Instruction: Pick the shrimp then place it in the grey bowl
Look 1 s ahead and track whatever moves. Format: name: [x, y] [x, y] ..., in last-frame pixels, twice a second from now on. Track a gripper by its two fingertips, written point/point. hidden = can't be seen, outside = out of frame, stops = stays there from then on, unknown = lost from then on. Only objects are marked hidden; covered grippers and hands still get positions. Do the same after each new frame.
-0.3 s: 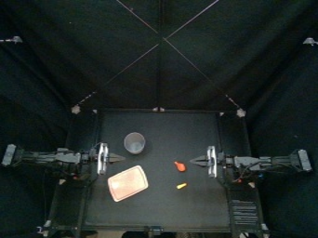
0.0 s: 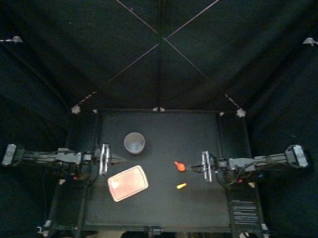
right gripper: [186, 169]/[186, 167] [185, 174]/[184, 171] [184, 180]/[182, 170]

